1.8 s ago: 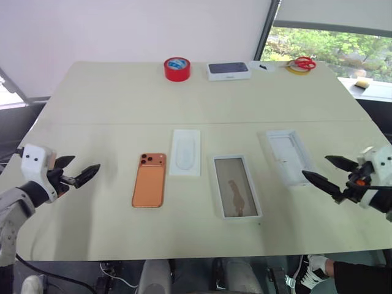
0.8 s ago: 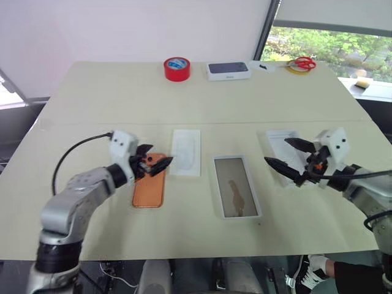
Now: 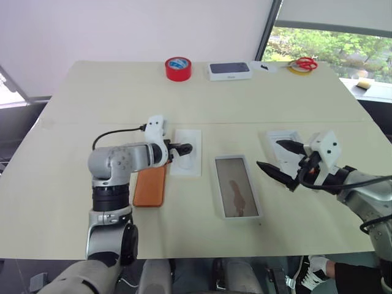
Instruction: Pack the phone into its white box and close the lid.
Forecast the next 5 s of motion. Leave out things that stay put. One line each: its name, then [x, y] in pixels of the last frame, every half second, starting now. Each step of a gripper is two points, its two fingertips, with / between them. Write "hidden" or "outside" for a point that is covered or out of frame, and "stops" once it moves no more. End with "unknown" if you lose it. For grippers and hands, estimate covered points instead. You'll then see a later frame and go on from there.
white insert tray: [186, 153] [190, 154] [188, 146] [187, 141] [183, 142] [175, 131] [192, 145] [206, 156] [203, 154] stops
white box base with brown interior: [236, 187] [236, 187] [236, 187] [236, 187] [239, 182] [208, 158] [208, 158] [207, 159] stops
left gripper: [192, 148]/[182, 151] [187, 148]/[183, 151] [181, 141]/[179, 143] [176, 136]/[175, 137] [171, 137]/[171, 138] [164, 126]/[162, 128] [182, 140]/[181, 142] [197, 151]/[196, 154] [202, 147]/[198, 150] [202, 141]/[196, 145] [176, 152]/[164, 146]
right gripper: [256, 162]/[276, 142] [255, 160]/[275, 140] [244, 201]/[254, 172] [236, 233]/[236, 202] [235, 212]/[236, 208] [204, 186]/[206, 183] [224, 182]/[229, 169] [239, 178]/[247, 157] [236, 176]/[244, 156] [233, 173]/[243, 153] [217, 152]/[221, 144]

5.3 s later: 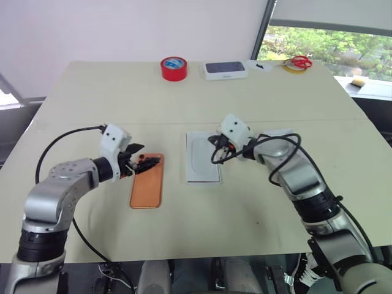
orange phone: [148, 181] [146, 181] [146, 181] [146, 181] [146, 181] [146, 181] [147, 181] [151, 181] [155, 180] [158, 177] [156, 174]
left gripper: [160, 159]/[145, 146] [160, 178]/[149, 159] [159, 178]/[148, 159] [156, 177]/[142, 160] [154, 175]/[139, 159] [151, 174]/[135, 163] [153, 180]/[138, 177] [157, 183]/[142, 186] [159, 180]/[147, 184] [164, 177]/[152, 181] [169, 174]/[159, 178]
right gripper: [208, 140]/[209, 138] [197, 152]/[198, 150] [195, 170]/[197, 168] [201, 173]/[202, 172] [196, 166]/[198, 165] [183, 160]/[184, 158] [170, 174]/[171, 172] [165, 182]/[165, 180] [168, 180]/[168, 178] stops

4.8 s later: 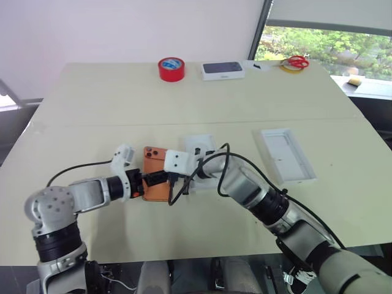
orange phone: [157, 174] [156, 175] [155, 176] [157, 164] [194, 153] [207, 157] [209, 160] [208, 161] [208, 161] [210, 161] [247, 170]
white box base with brown interior: [202, 162] [202, 162] [202, 162] [206, 162] [206, 162] [208, 162] [209, 162] [209, 162] [209, 162] [211, 162] [248, 171]
white box lid with orange phone picture: [287, 156] [287, 156] [287, 156] [290, 157] [291, 157] [292, 158] [293, 158] [293, 158] [293, 158] [293, 158] [298, 160]
left gripper: [171, 175]/[159, 179] [166, 173]/[158, 177] [161, 171]/[157, 174] [158, 160]/[155, 163] [194, 149]/[192, 152] [207, 153]/[205, 156] [210, 155]/[206, 158] [206, 151]/[201, 155] [190, 158]/[188, 161] [194, 164]/[193, 165] [230, 170]/[228, 171]
right gripper: [168, 178]/[169, 176] [168, 178]/[169, 176] [168, 179]/[169, 177] [181, 154]/[182, 152] [234, 151]/[235, 149] [251, 153]/[251, 152] [251, 153]/[252, 151] [247, 157]/[247, 155] [232, 160]/[233, 158] [226, 163]/[227, 161] [264, 173]/[265, 171]

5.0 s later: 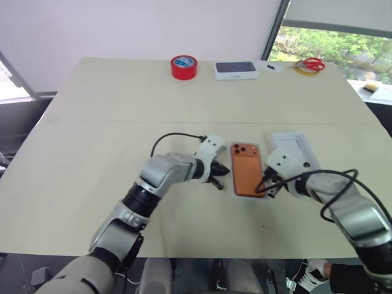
orange phone: [247, 170] [264, 181] [263, 181] [261, 179] stops
white box base with brown interior: [248, 171] [265, 183] [263, 182] [262, 181] stops
white box lid with orange phone picture: [298, 160] [298, 160] [298, 159] [297, 159] [285, 142] [274, 125] [224, 151] [229, 171] [251, 178] stops
left gripper: [230, 170]/[228, 171] [244, 181]/[243, 183] [229, 173]/[228, 174] [217, 167]/[217, 169] [209, 164]/[209, 165] [201, 160]/[201, 162] [199, 154]/[198, 156] [218, 164]/[217, 166] [244, 170]/[243, 172] [227, 165]/[226, 167] [227, 186]/[227, 187]
right gripper: [264, 173]/[265, 171] [282, 184]/[283, 182] [282, 175]/[286, 164] [280, 162]/[285, 142] [272, 144]/[276, 133] [264, 126]/[266, 125] [216, 150]/[218, 152] [221, 155]/[225, 157] [271, 148]/[276, 151] [279, 167]/[285, 159] [272, 171]/[274, 170]

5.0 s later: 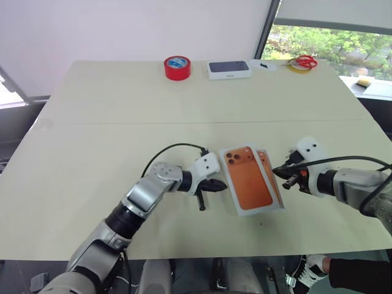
white box lid with orange phone picture: [250, 179] [260, 178] [262, 177] [262, 178] [262, 178] [261, 178] [262, 178] [266, 178] stops
left gripper: [227, 186]/[227, 187] [237, 178]/[236, 179] [239, 175]/[239, 176] [237, 170]/[236, 171] [243, 168]/[242, 169] [240, 167]/[239, 169] [235, 182]/[235, 183] [244, 179]/[243, 180] [245, 177]/[244, 179] [244, 171]/[243, 172] [250, 167]/[249, 168]
right gripper: [272, 171]/[274, 170] [276, 175]/[277, 173] [278, 176]/[279, 175] [288, 170]/[290, 168] [278, 186]/[279, 184] [276, 179]/[277, 177] [288, 171]/[290, 170] [282, 176]/[284, 175] [283, 182]/[285, 180] [292, 179]/[293, 178] [278, 194]/[280, 193]

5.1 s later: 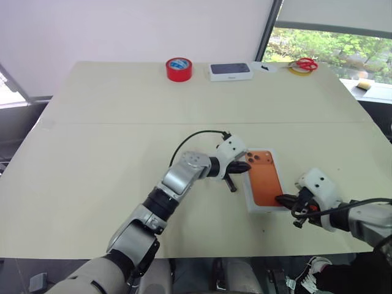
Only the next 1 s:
left gripper: [251, 167]/[251, 168] [200, 152]/[200, 154] [138, 135]/[138, 137]
right gripper: [274, 198]/[276, 197] [279, 172]/[280, 171] [284, 142]/[284, 140]

